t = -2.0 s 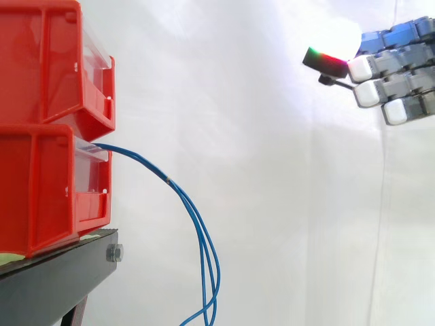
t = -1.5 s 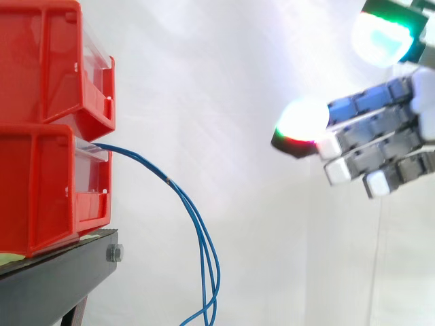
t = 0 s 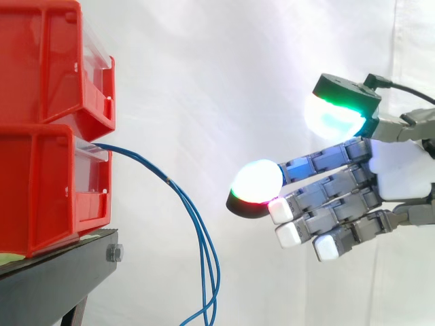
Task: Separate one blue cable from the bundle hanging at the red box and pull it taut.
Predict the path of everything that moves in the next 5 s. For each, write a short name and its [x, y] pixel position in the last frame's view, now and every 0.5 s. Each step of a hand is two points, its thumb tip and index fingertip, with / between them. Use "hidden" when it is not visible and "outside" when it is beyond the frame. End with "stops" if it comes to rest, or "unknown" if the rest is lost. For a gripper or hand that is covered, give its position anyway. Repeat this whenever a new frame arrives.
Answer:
blue cable bundle: [194, 215] [194, 215] [194, 215] [194, 215] [194, 215] [195, 215] [196, 215] [203, 210] [220, 197] [229, 192] [223, 199]
five-fingered robot hand: [319, 126]/[245, 179] [300, 147]/[229, 198] [281, 167]/[213, 217] [261, 183]/[193, 233] [235, 181]/[160, 232] [222, 173]/[140, 227] [226, 174]/[143, 219] [223, 172]/[150, 200] [223, 157]/[157, 180] [220, 149]/[164, 171] [216, 155]/[168, 184]

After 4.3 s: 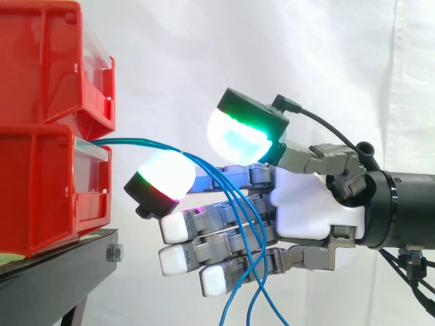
blue cable bundle: [230, 190] [227, 194] [216, 205] [218, 205] [221, 203] [225, 199] [233, 195] [253, 184] [257, 183] [261, 185] [261, 187]
five-fingered robot hand: [224, 148]/[162, 168] [214, 150]/[167, 176] [220, 162]/[171, 195] [217, 179]/[178, 197] [213, 179]/[181, 194] [207, 164]/[178, 185] [208, 160]/[182, 177] [224, 147]/[199, 165] [229, 145]/[203, 163] [232, 150]/[203, 164] [231, 151]/[204, 166]

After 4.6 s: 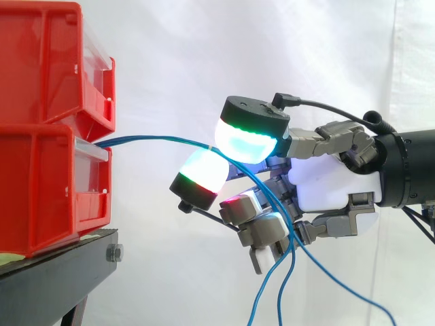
blue cable bundle: [262, 185] [261, 187] [260, 189] [258, 190] [265, 176] [266, 169] [266, 173] [259, 183] stops
five-fingered robot hand: [233, 151]/[203, 164] [231, 151]/[204, 166] [228, 151]/[205, 168] [226, 151]/[205, 168] [224, 143]/[203, 162] [231, 145]/[203, 158] [234, 145]/[203, 163] [231, 137]/[202, 171] [226, 144]/[201, 167] [227, 137]/[200, 169] [229, 156]/[199, 170]

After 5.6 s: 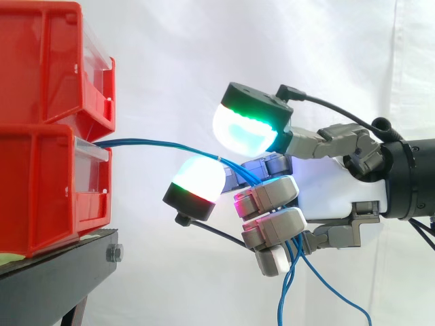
five-fingered robot hand: [230, 141]/[199, 171] [227, 143]/[201, 170] [224, 145]/[204, 170] [220, 147]/[206, 169] [220, 152]/[205, 170] [221, 140]/[205, 171] [226, 138]/[206, 170] [232, 149]/[207, 168] [228, 138]/[207, 167] [221, 135]/[214, 166] [222, 130]/[214, 165]

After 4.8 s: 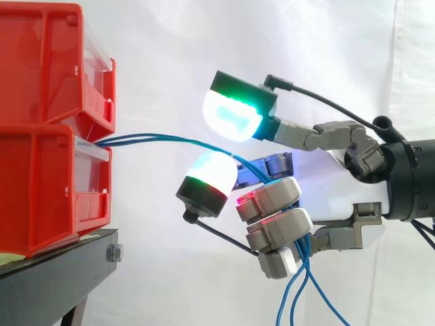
blue cable bundle: [265, 179] [264, 180] [264, 180] [263, 182] [264, 180] [264, 181] [266, 178] [269, 176] [272, 173] [276, 170] [275, 169]
five-fingered robot hand: [221, 128]/[214, 165] [224, 133]/[213, 165] [227, 138]/[213, 165] [225, 146]/[212, 166] [224, 140]/[213, 165] [224, 145]/[214, 166] [225, 141]/[216, 162] [226, 138]/[218, 158] [227, 134]/[221, 155] [228, 129]/[225, 150] [234, 130]/[222, 149]

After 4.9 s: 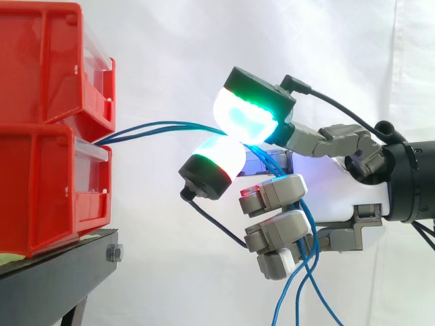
blue cable bundle: [275, 168] [277, 170] [275, 173] [272, 175] [270, 177] [270, 178] [271, 178] [280, 174] [274, 177] stops
five-fingered robot hand: [232, 129]/[223, 149] [243, 135]/[219, 151] [224, 130]/[218, 153] [225, 134]/[218, 156] [226, 137]/[218, 159] [228, 139]/[219, 160] [235, 144]/[218, 159] [244, 146]/[216, 154] [230, 137]/[212, 156] [231, 139]/[214, 159] [227, 127]/[215, 164]

